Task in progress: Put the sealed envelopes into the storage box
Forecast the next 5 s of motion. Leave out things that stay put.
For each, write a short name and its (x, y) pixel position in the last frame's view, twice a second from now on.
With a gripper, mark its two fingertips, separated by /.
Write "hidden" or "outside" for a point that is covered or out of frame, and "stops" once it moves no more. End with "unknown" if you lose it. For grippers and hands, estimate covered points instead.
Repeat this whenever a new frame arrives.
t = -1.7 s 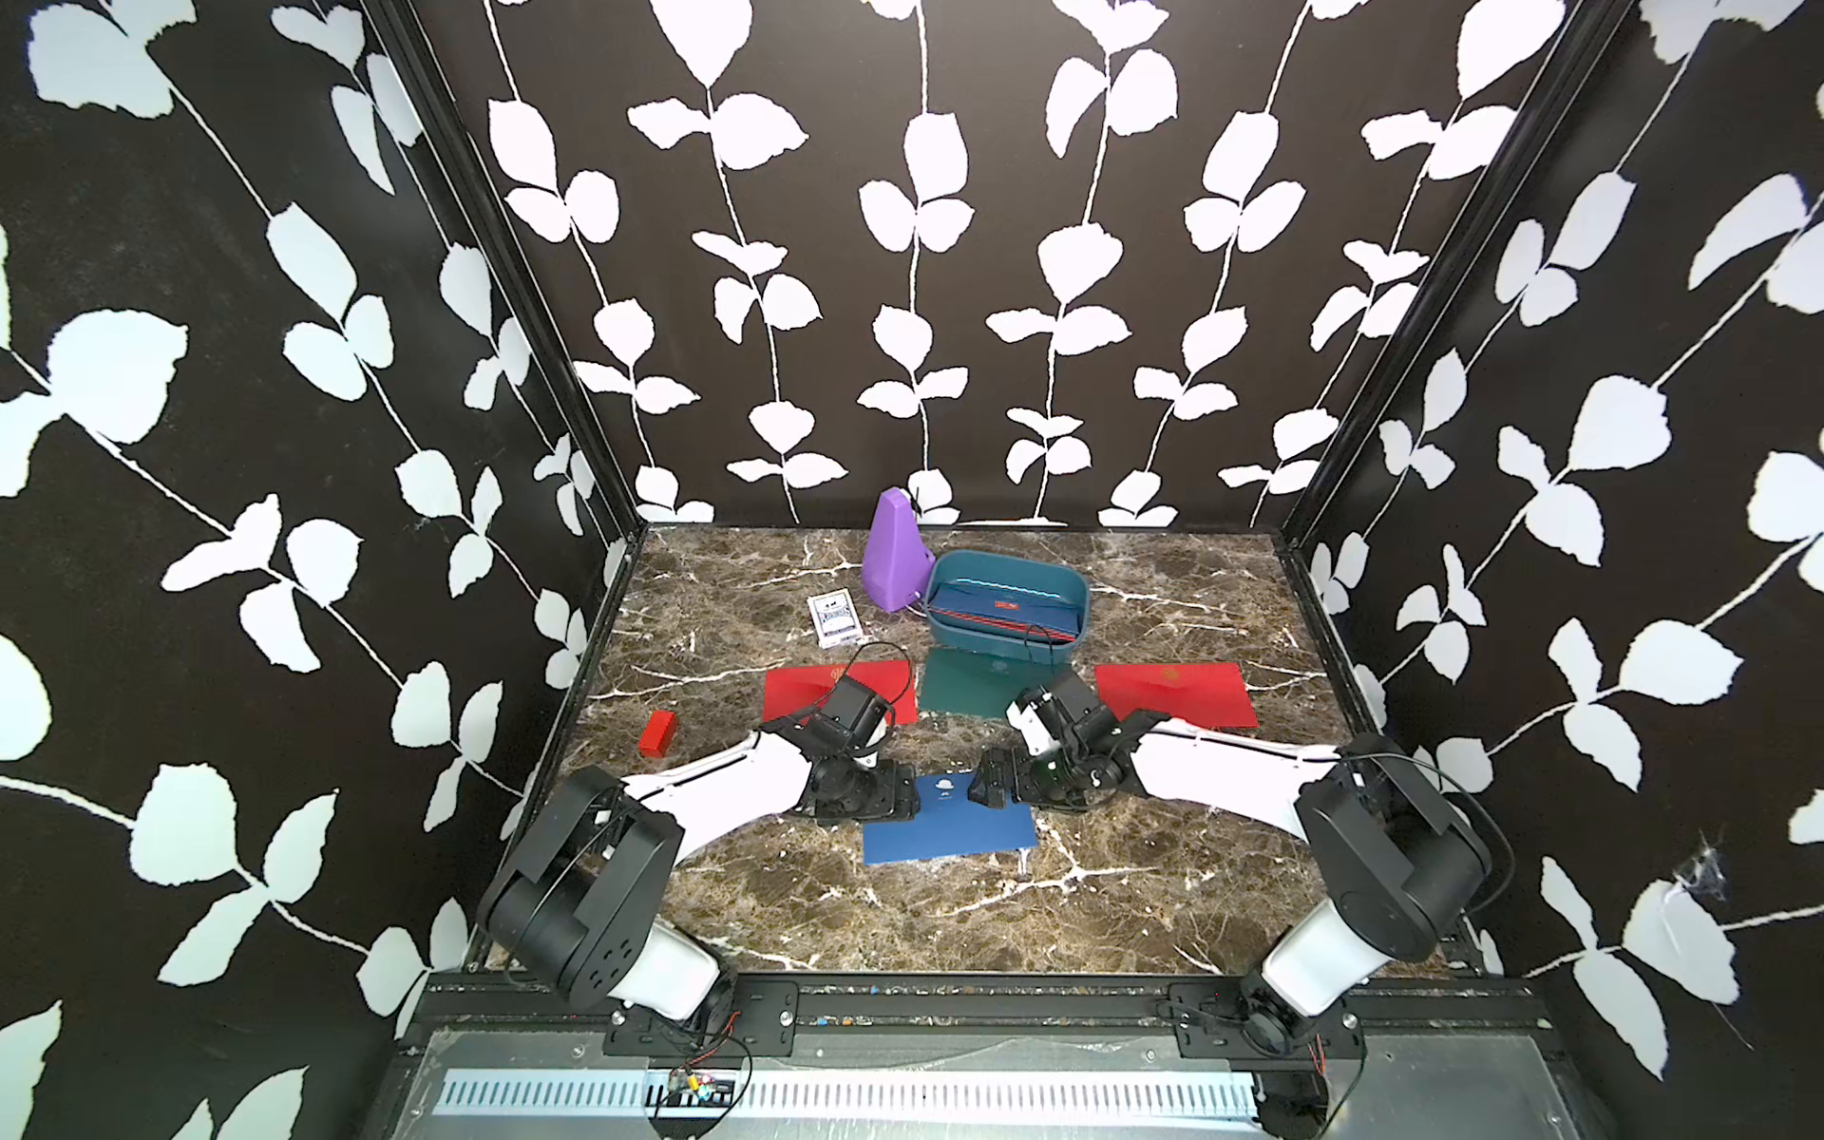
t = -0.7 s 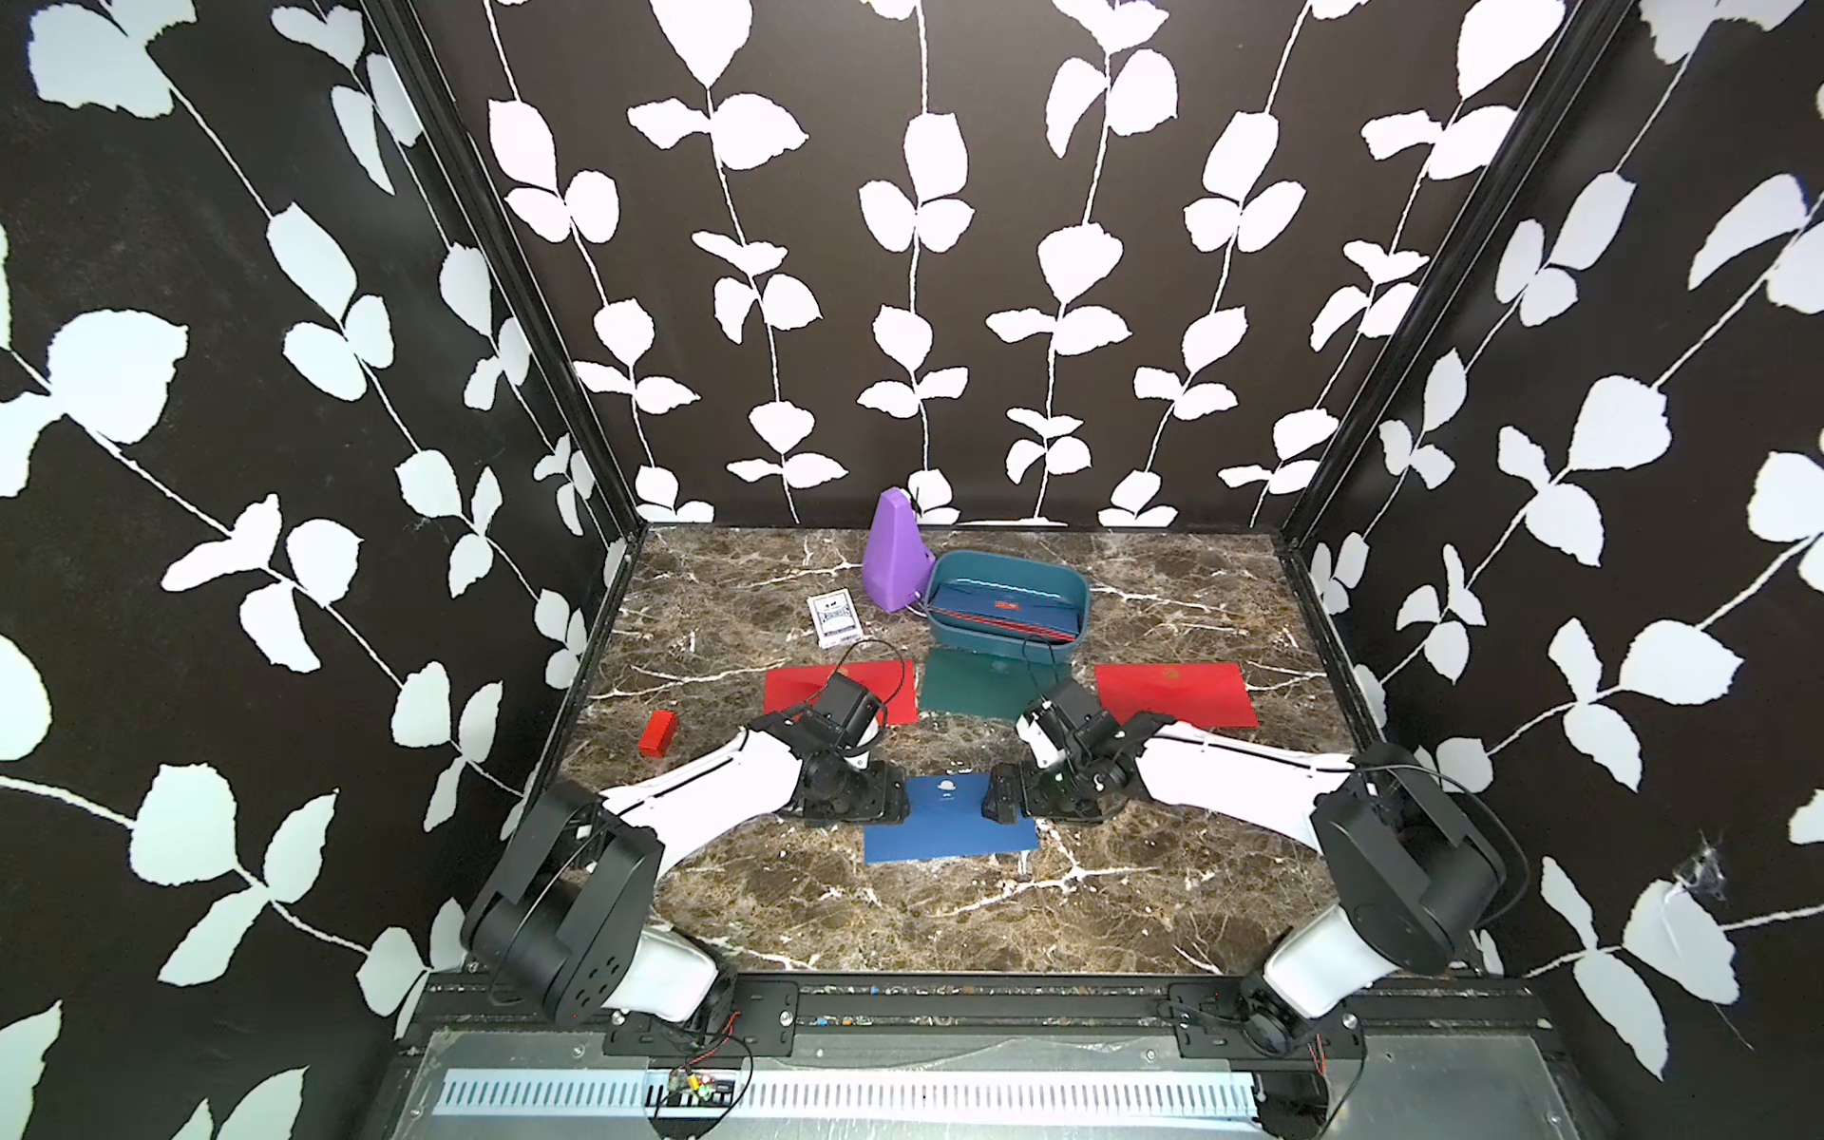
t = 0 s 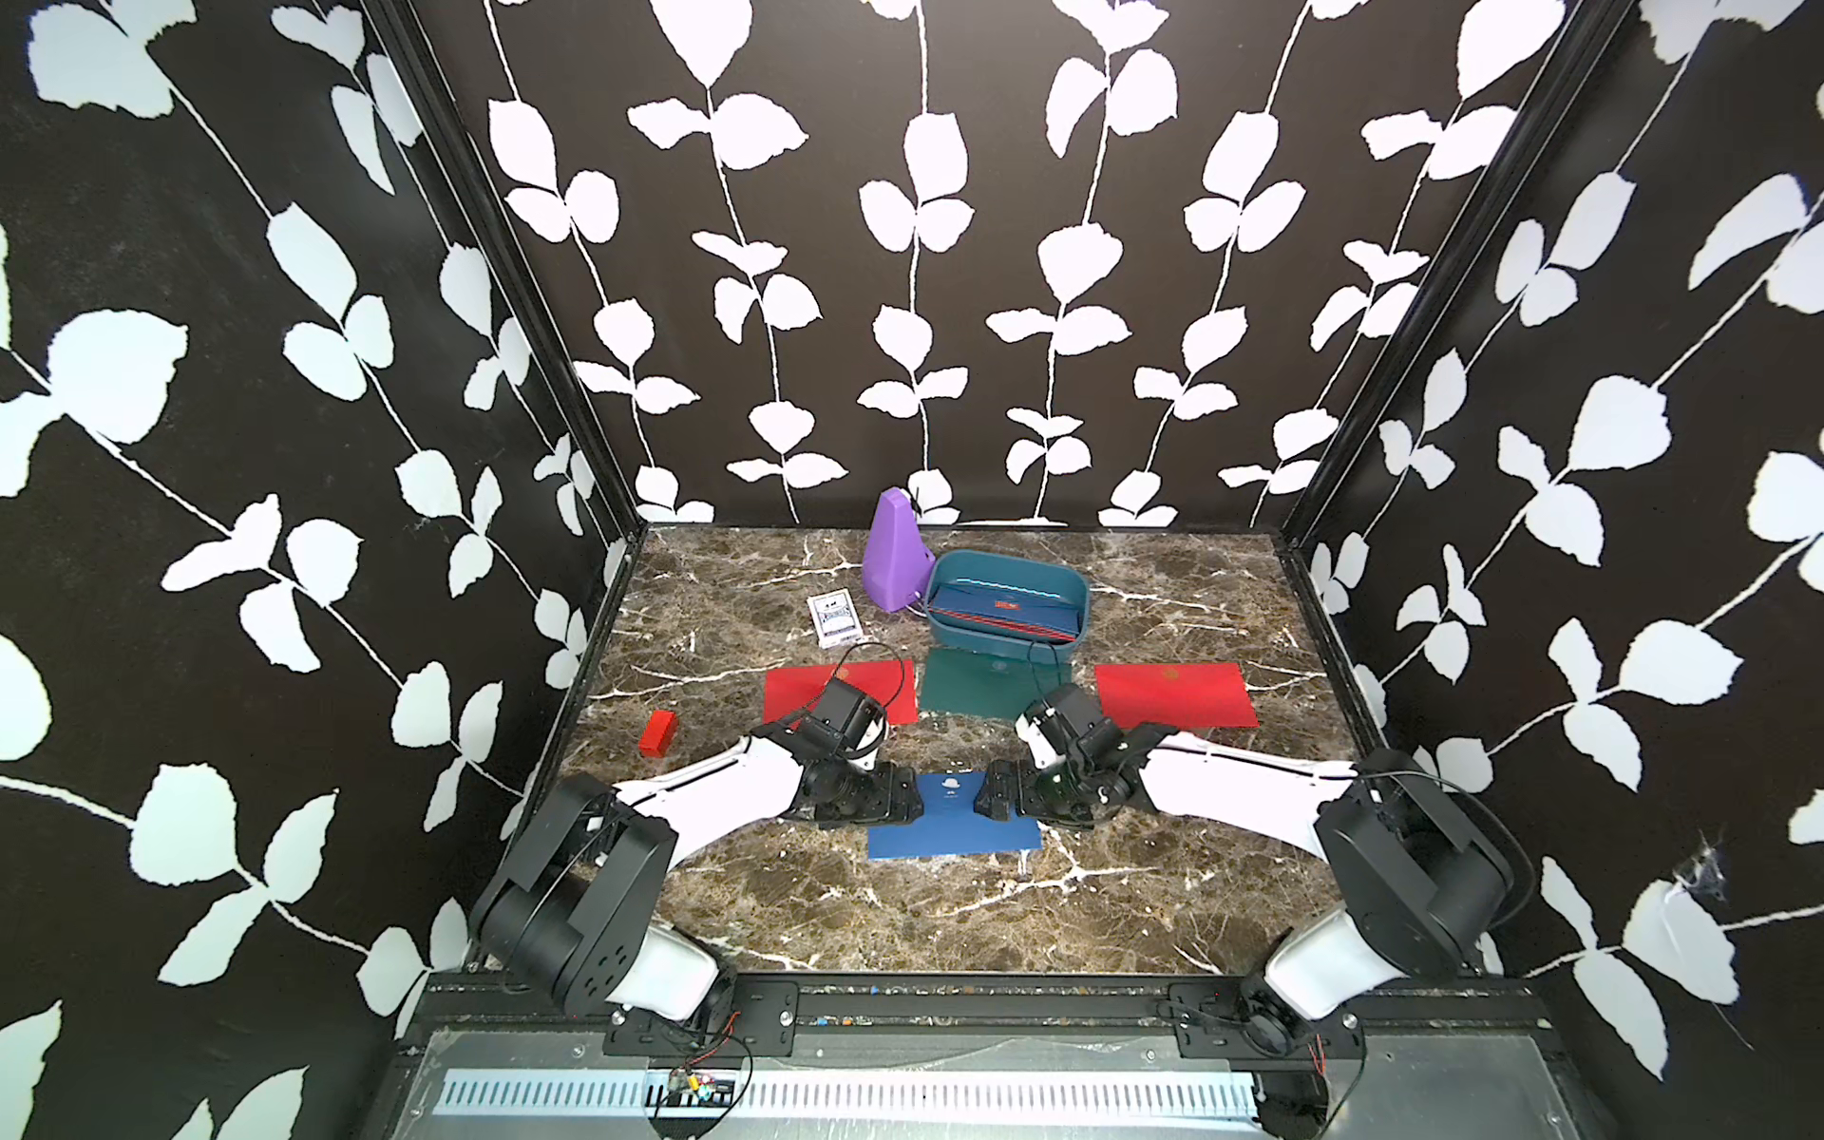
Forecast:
blue envelope: (952, 815) (944, 805) (936, 794) (928, 795) (926, 796) (926, 799) (926, 803) (929, 809) (921, 807) (949, 807) (1048, 722)
left gripper: (915, 818)/(912, 778) (919, 814)/(916, 777) (923, 810)/(920, 775) (921, 812)/(918, 777) (921, 813)/(918, 779) (920, 816)/(918, 782) (918, 818)/(918, 783) (918, 821)/(918, 787) (909, 784)/(912, 747) (886, 735)/(889, 695) (908, 653)/(911, 620)
right gripper: (977, 812)/(989, 772) (970, 810)/(984, 772) (962, 807)/(979, 772) (979, 754)/(1003, 756) (950, 748)/(973, 759) (928, 752)/(947, 764) (924, 760)/(942, 771) (929, 761)/(940, 769) (943, 752)/(952, 761) (963, 767)/(972, 772) (1061, 695)/(1067, 703)

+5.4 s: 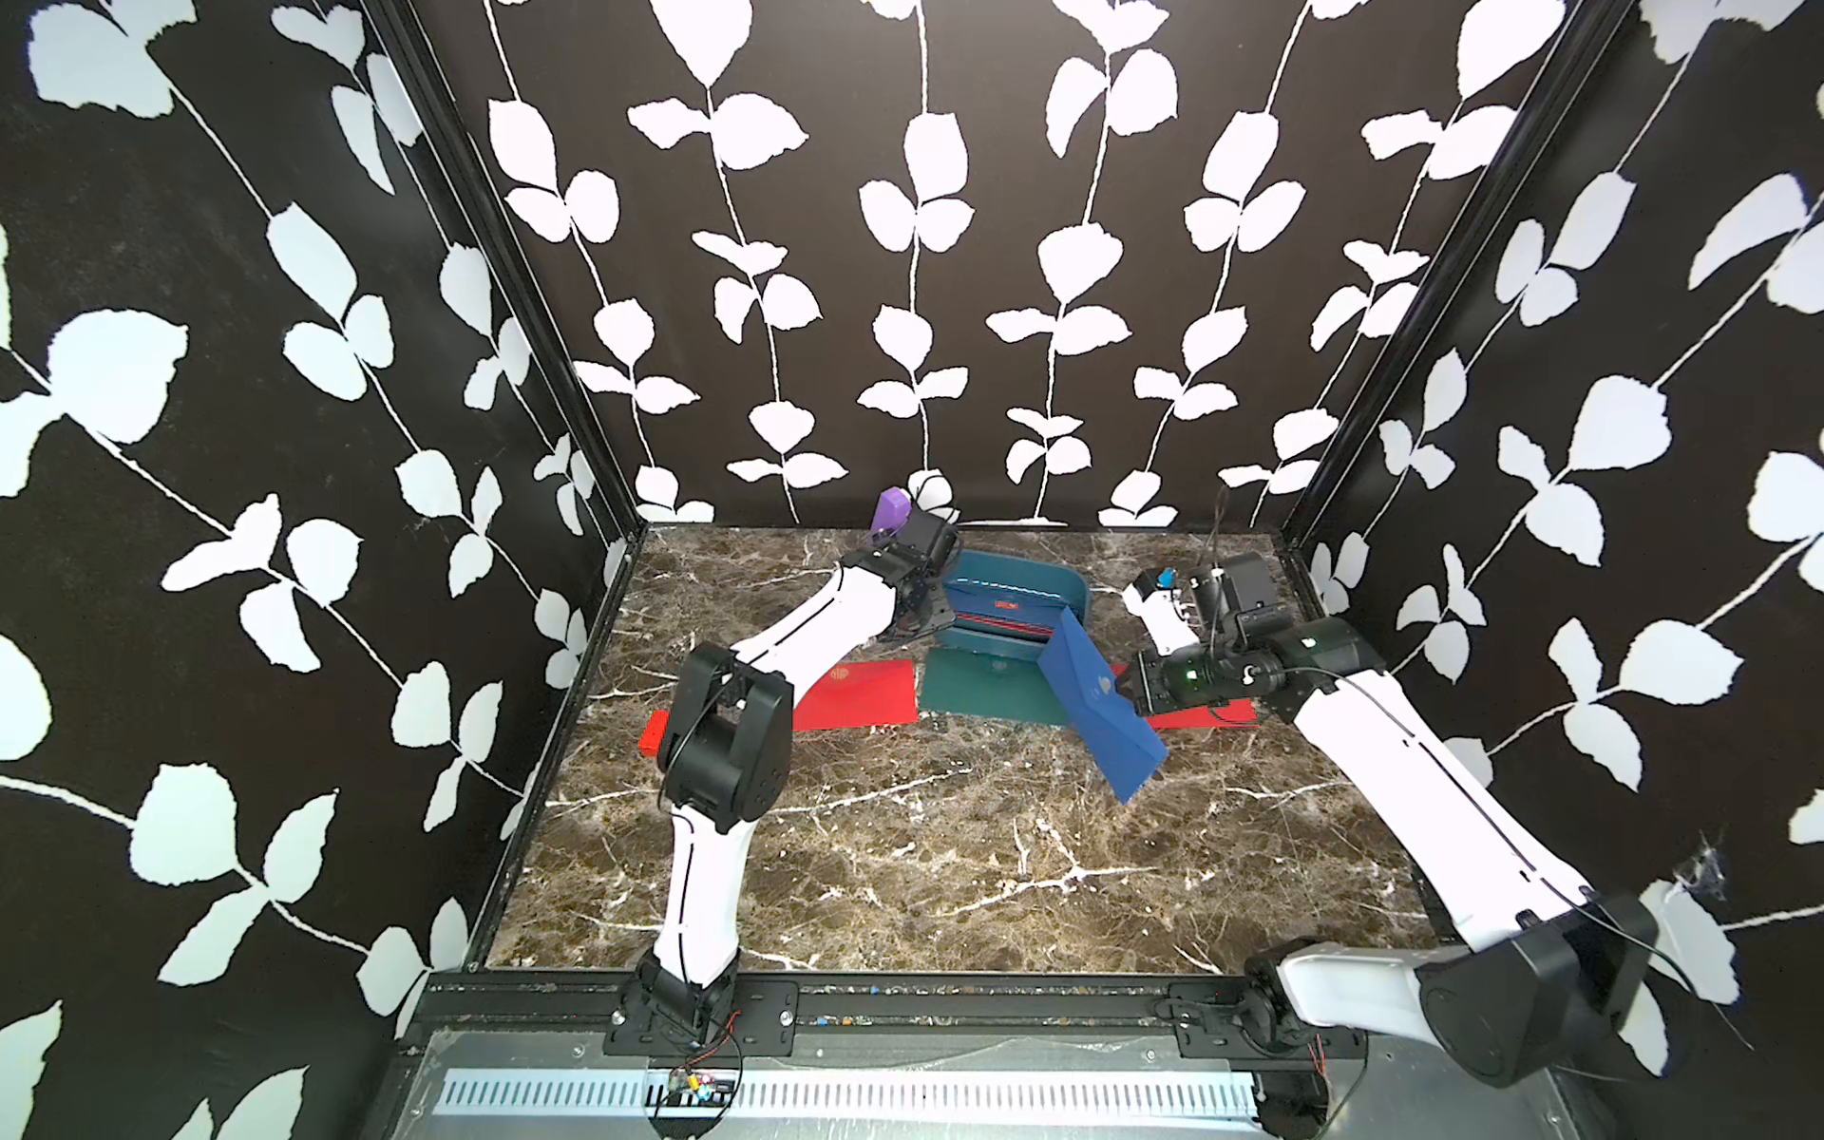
blue envelope: (1100, 704) (1106, 701) (1088, 660) (1056, 603) (1081, 573) (1049, 577) (1033, 583) (1017, 590) (1012, 598) stops
left gripper: (938, 621)/(943, 593) (943, 627)/(949, 601) (931, 636)/(938, 611) (870, 676)/(888, 646) (822, 756)/(860, 733) (812, 775)/(852, 753) stops
right gripper: (1112, 681)/(1117, 690) (1117, 681)/(1123, 690) (1100, 653)/(1105, 662) (1053, 626)/(1059, 634) (1057, 595)/(1065, 601) (1032, 591)/(1041, 597) (1022, 596)/(1031, 602) (1012, 601)/(1020, 607) (1012, 607)/(1020, 613) (1000, 613)/(1020, 618) (995, 602)/(1020, 612)

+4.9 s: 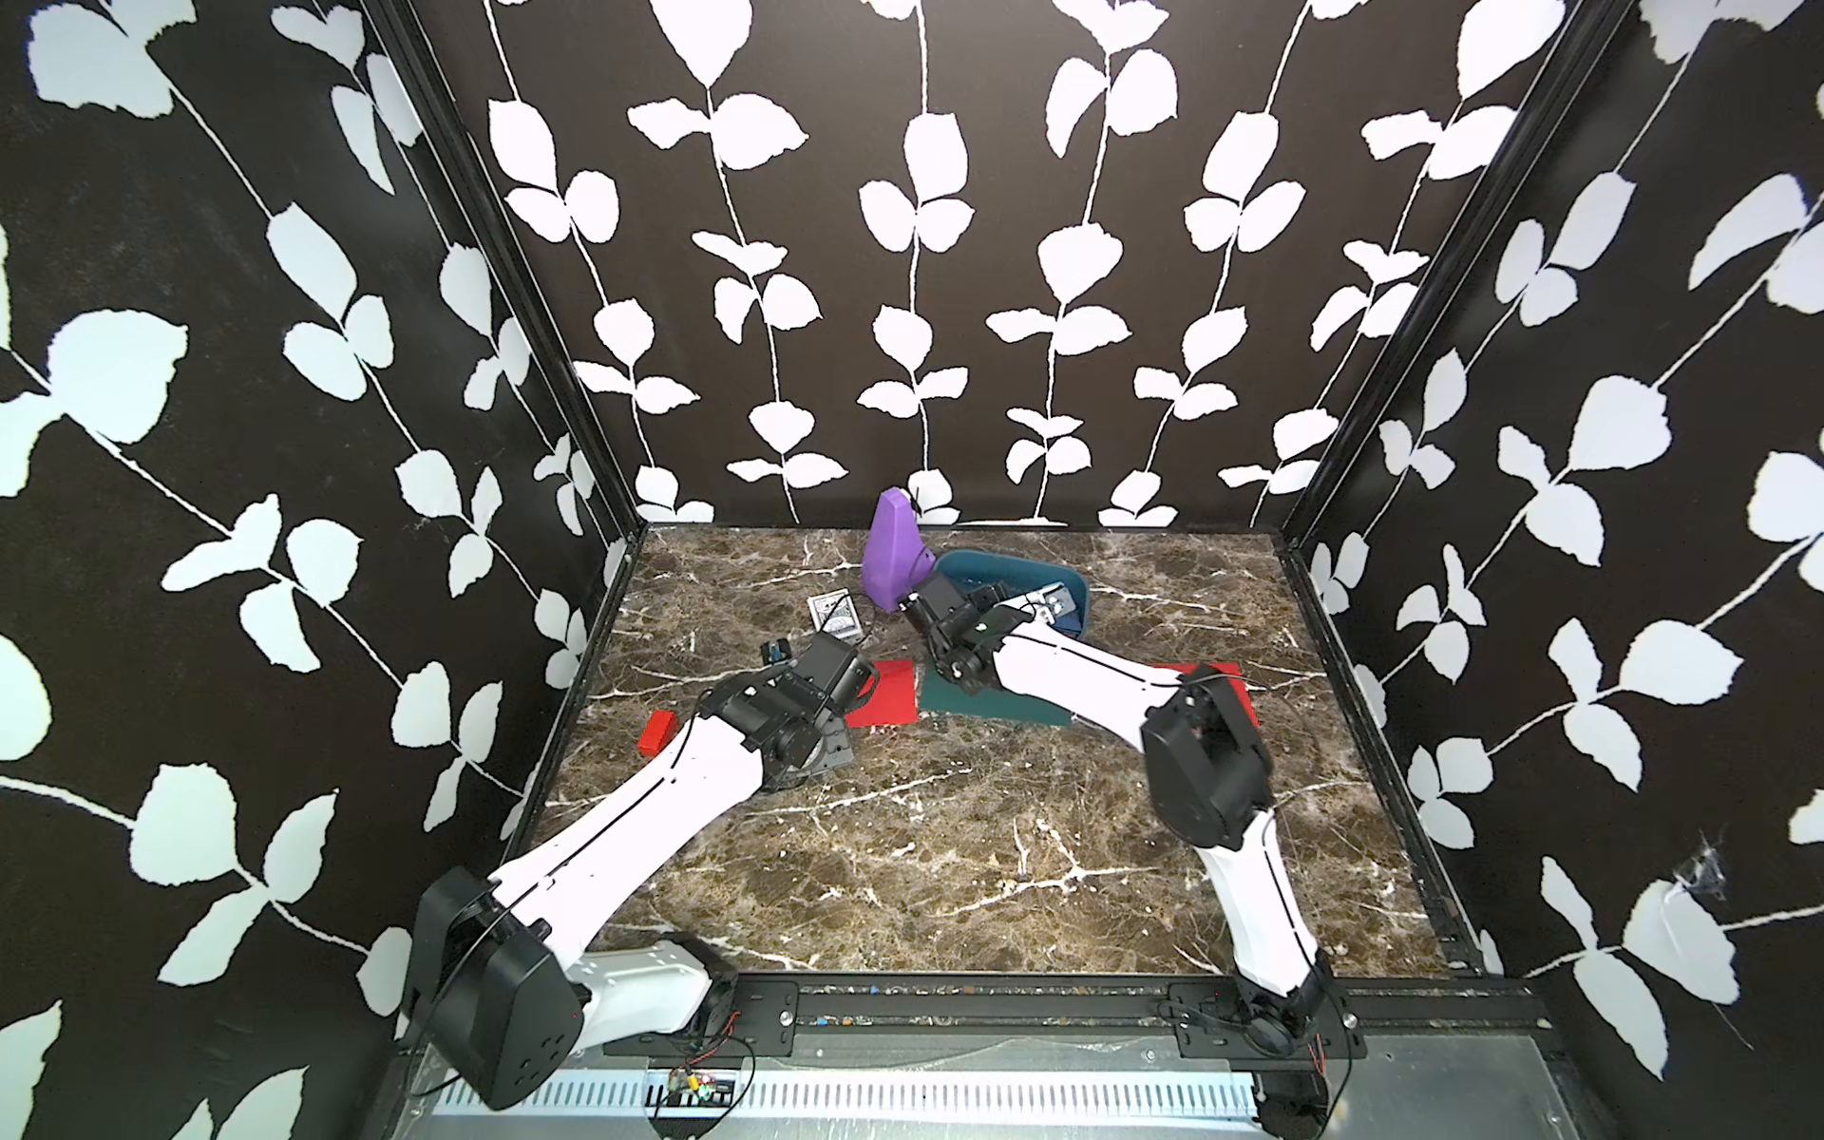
red envelope: (841, 693) (841, 693) (841, 693) (839, 697) (840, 733) (870, 802) (890, 815) (892, 815) (892, 815) (934, 819) (939, 817)
left gripper: (812, 775)/(852, 752) (824, 752)/(866, 738) (820, 706)/(864, 693) (812, 698)/(861, 687) (807, 742)/(860, 729) (831, 816)/(892, 798) (837, 788)/(897, 768) (805, 762)/(870, 765) (791, 790)/(859, 794) (833, 828)/(898, 814) (840, 833)/(904, 809)
right gripper: (998, 601)/(1023, 610) (983, 604)/(1009, 618) (975, 704)/(984, 675) (968, 744)/(970, 701) (970, 747)/(972, 706) (990, 769)/(992, 727) (988, 801)/(1000, 758) (961, 816)/(980, 775) (975, 818)/(995, 776) (996, 816)/(1014, 773) (998, 820)/(1012, 776)

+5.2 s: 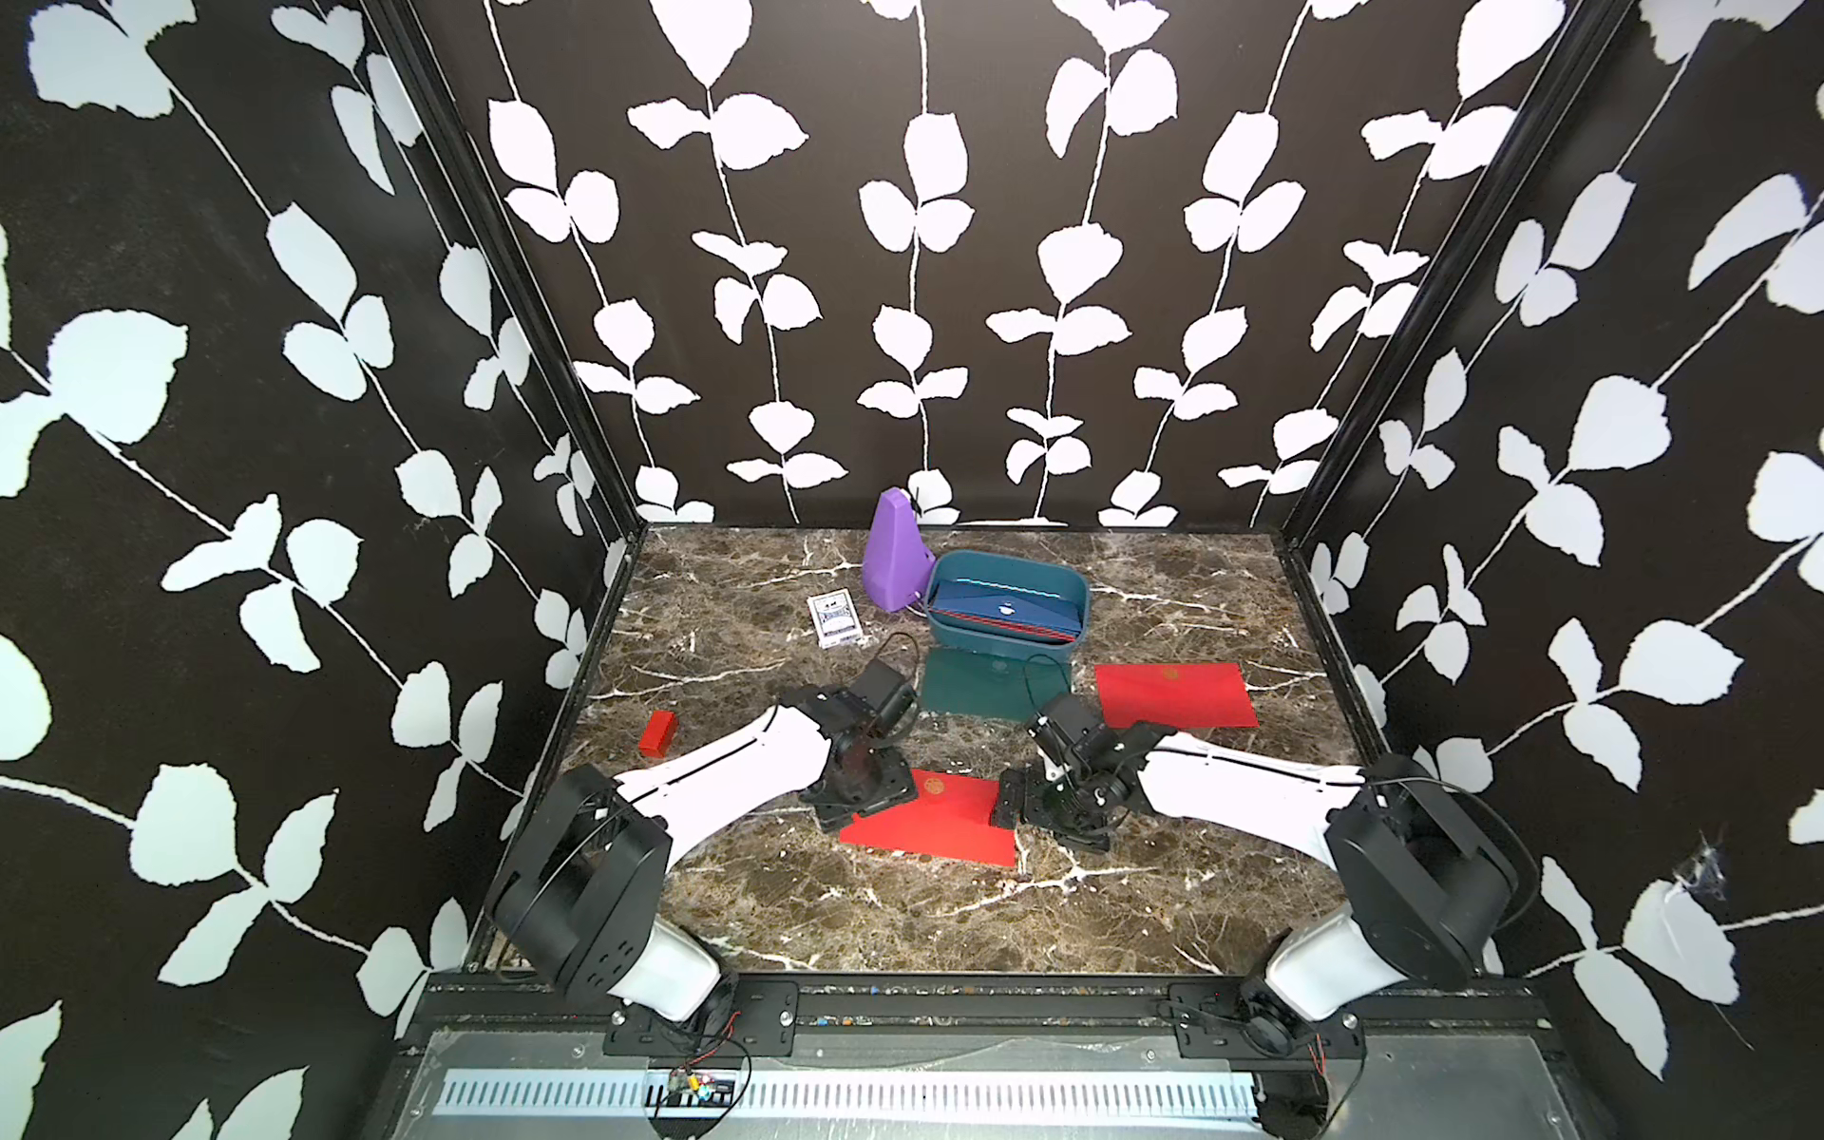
red envelope: (929, 815) (936, 819) (939, 819) (939, 813) (937, 806) (935, 798) (947, 800) (961, 805) stops
left gripper: (829, 826)/(895, 801) (830, 833)/(899, 807) (829, 818)/(899, 800) (847, 809)/(903, 792) (881, 812)/(912, 786) (915, 815)/(921, 781) (917, 801)/(926, 775) (919, 783)/(934, 763) (951, 768)/(968, 751) (968, 775)/(986, 762) (966, 790)/(986, 779)
right gripper: (995, 824)/(1006, 778) (960, 817)/(972, 773) (934, 807)/(946, 767) (937, 805)/(950, 766) (940, 801)/(955, 765) (943, 798)/(961, 764) (958, 807)/(971, 770) (980, 819)/(987, 779) (990, 821)/(992, 784) stops

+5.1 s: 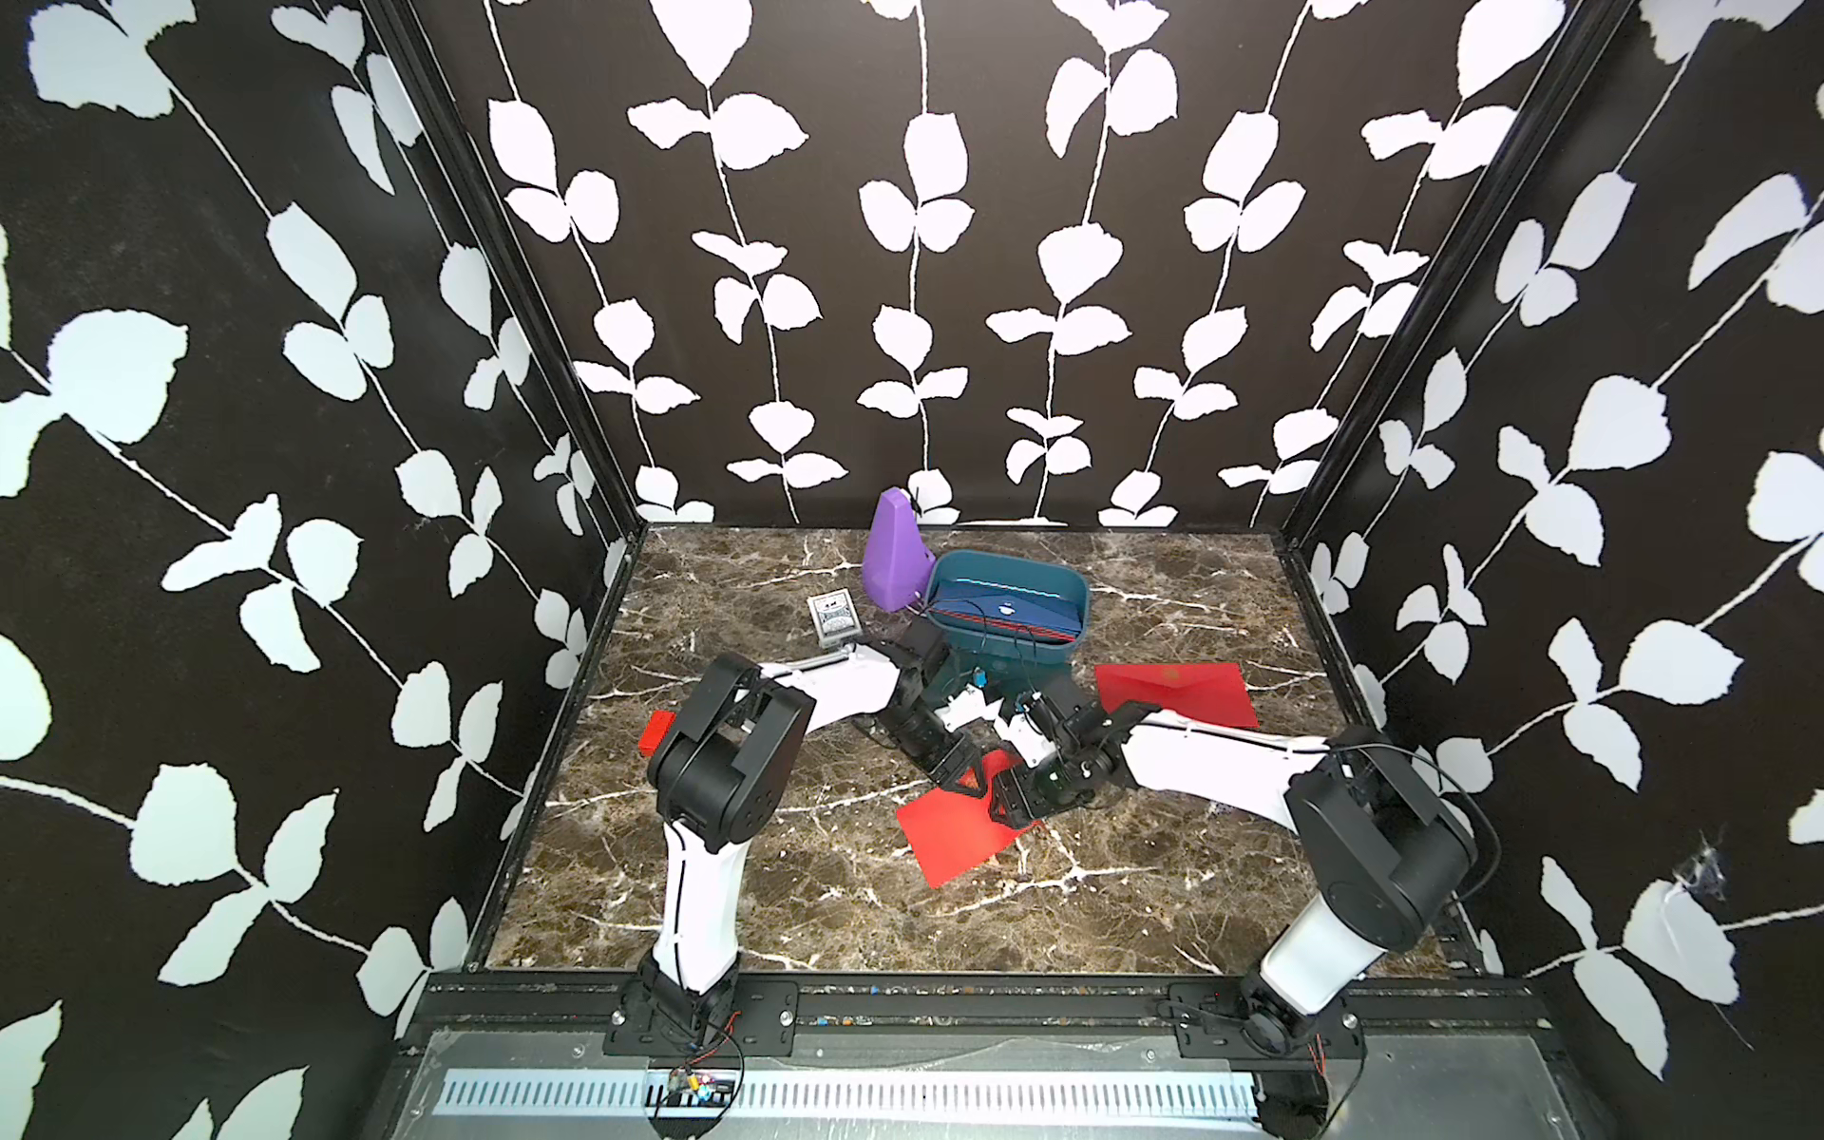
blue envelope: (1009, 607) (1009, 607) (1009, 607) (1009, 607) (1009, 607) (1008, 602) (1007, 596) (1010, 596) (1020, 605) (984, 671) (930, 758)
red envelope: (966, 815) (983, 812) (957, 750) (918, 675) (923, 670) (915, 671) (907, 672) (894, 670) (875, 663) (853, 661) (831, 661)
teal storage box: (1006, 604) (1006, 604) (1006, 604) (1006, 604) (1006, 604) (1007, 599) (1008, 594) (1012, 593) (1023, 602) (987, 664) (933, 747)
left gripper: (966, 792)/(986, 781) (963, 784)/(977, 775) (942, 733)/(951, 723) (906, 674)/(912, 662) (917, 672)/(922, 661) (909, 674)/(915, 662) (901, 675)/(907, 663) (889, 674)/(895, 663) (871, 671)/(877, 659) (852, 672)/(859, 662) (833, 675)/(842, 667)
right gripper: (995, 821)/(998, 784) (1043, 807)/(1037, 767) (1096, 745)/(1095, 706) (1100, 683)/(1108, 651) (1084, 628)/(1093, 604) (1082, 620)/(1091, 598) (1081, 616)/(1091, 595) (1085, 616)/(1097, 596) (1101, 625)/(1115, 605) (1065, 690)/(1080, 667) (1010, 775)/(1024, 750)

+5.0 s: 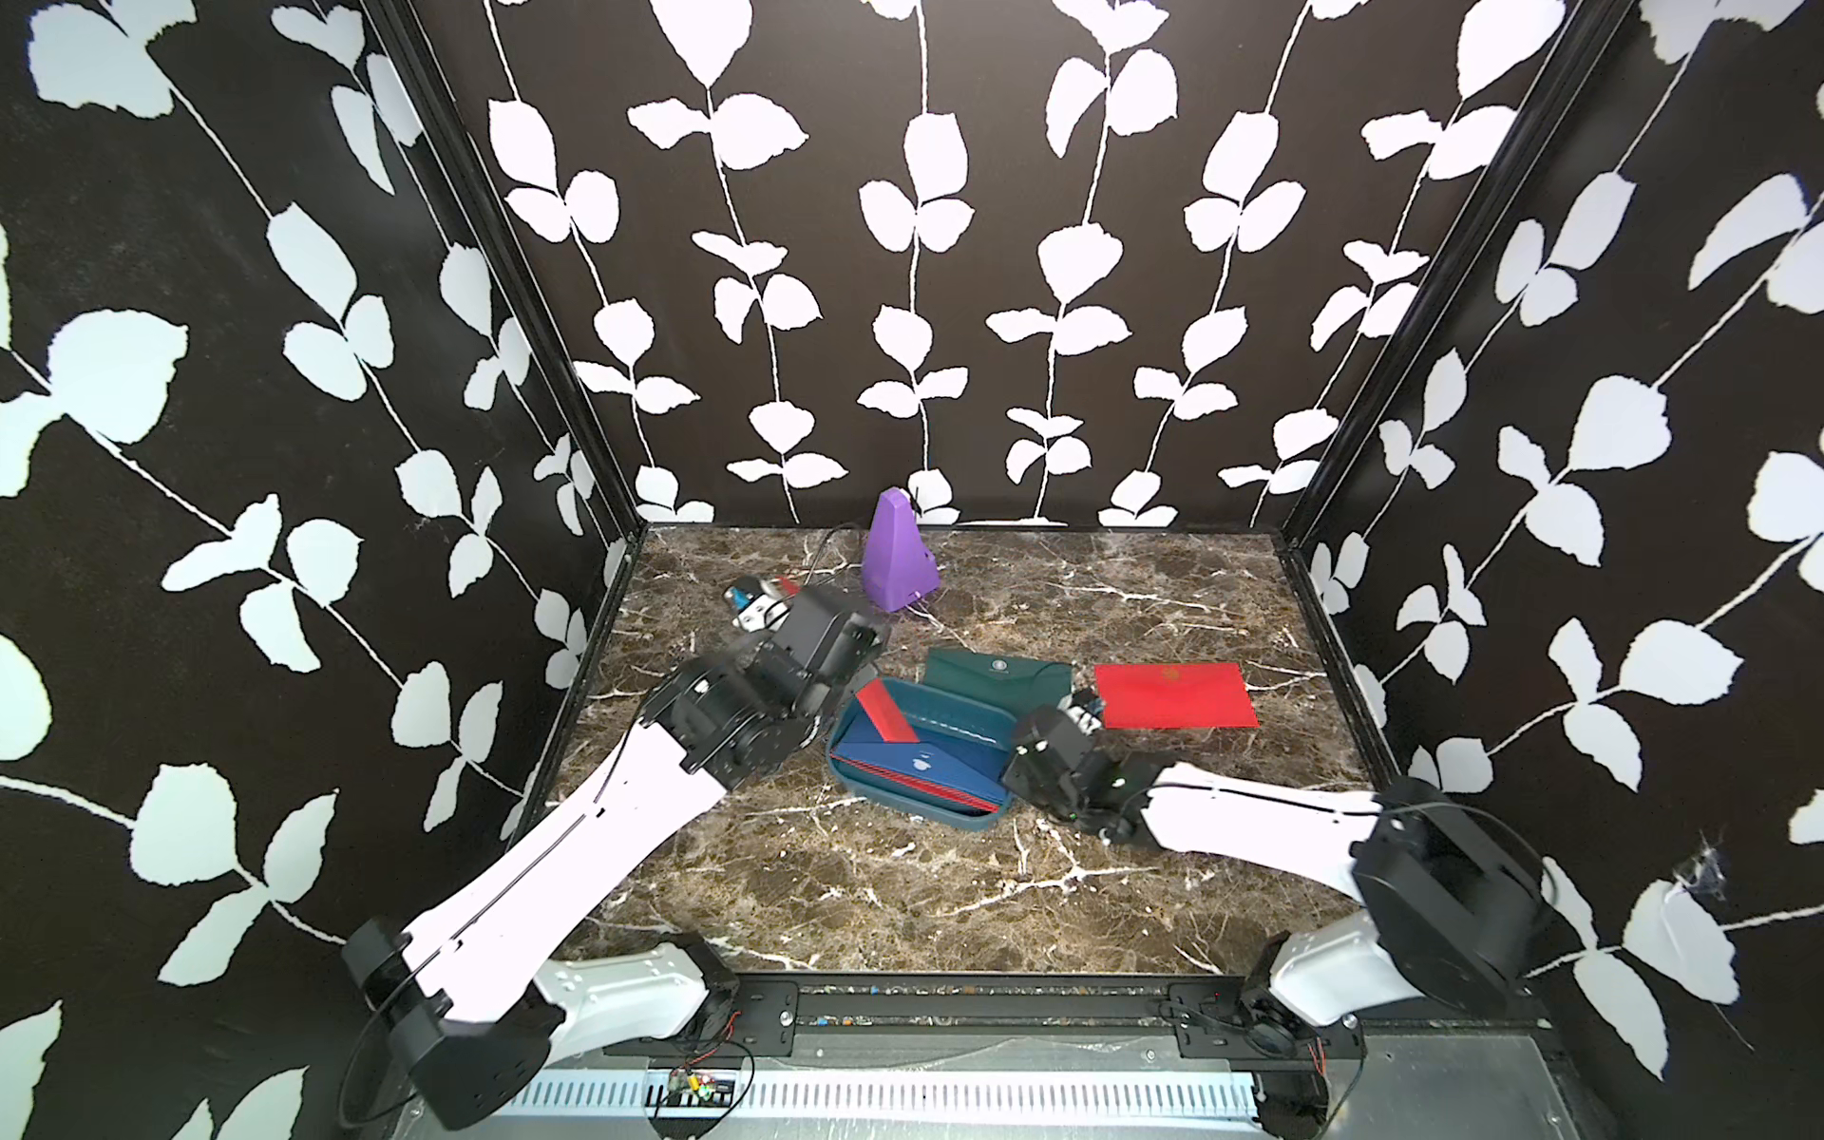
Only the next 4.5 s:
blue envelope: (926, 764) (874, 743) (861, 741) (858, 741) (858, 741) (857, 744) (855, 747) (847, 752) (814, 753) (809, 752)
red envelope: (829, 661) (823, 686) (841, 715) (851, 747) (857, 747) (855, 744) (852, 741) (841, 744) (816, 744) (812, 744)
teal storage box: (929, 752) (873, 736) (858, 738) (855, 738) (855, 738) (855, 738) (855, 738) (844, 741) (811, 741) (807, 741)
left gripper: (832, 675)/(841, 667) (825, 695)/(833, 687) (838, 715)/(847, 707) (846, 738)/(854, 730) (849, 741)/(857, 732) (847, 738)/(855, 730) (844, 735)/(852, 727) (812, 741)/(838, 724) (829, 715)/(858, 693) (899, 710)/(936, 701)
right gripper: (1006, 781)/(1020, 755) (942, 758)/(959, 731) (961, 747)/(977, 711) (986, 748)/(1000, 708) (972, 750)/(986, 710) (958, 747)/(968, 707) (943, 744)/(949, 704) (921, 738)/(926, 698) (902, 720)/(905, 682) (974, 690)/(981, 651)

